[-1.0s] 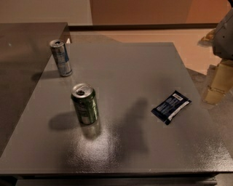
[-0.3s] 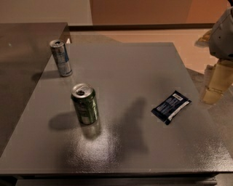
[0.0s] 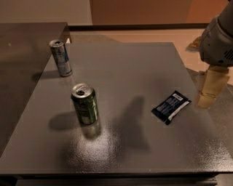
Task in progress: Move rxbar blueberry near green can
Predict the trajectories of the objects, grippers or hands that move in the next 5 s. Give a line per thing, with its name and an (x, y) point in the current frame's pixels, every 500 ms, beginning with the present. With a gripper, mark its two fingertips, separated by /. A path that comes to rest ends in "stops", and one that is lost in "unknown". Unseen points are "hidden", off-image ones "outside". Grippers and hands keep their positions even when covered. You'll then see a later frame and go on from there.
dark blue rxbar blueberry bar: (171, 107) (171, 107) (171, 107) (171, 107) (171, 107) (171, 107) (171, 107) (171, 107) (171, 108) (170, 108) (165, 109)
robot gripper: (198, 110)/(186, 49) (194, 117)/(175, 58) (193, 123)/(169, 66) (194, 124)/(167, 70) (195, 125)/(165, 73) (196, 127)/(163, 76) (192, 127)/(162, 81) (186, 124)/(163, 88) (177, 114)/(165, 97) (174, 113)/(165, 97) (169, 113)/(160, 98)

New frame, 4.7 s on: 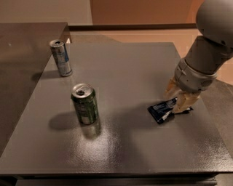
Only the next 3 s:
dark blue rxbar blueberry bar: (170, 108) (163, 109) (150, 113) (136, 118) (127, 119) (122, 118) (122, 118)
robot gripper: (173, 112)/(165, 97) (166, 114)/(158, 98) (154, 118)/(146, 101) (139, 122)/(132, 105) (130, 122)/(123, 105) (125, 121)/(118, 104) (126, 123)/(115, 104)

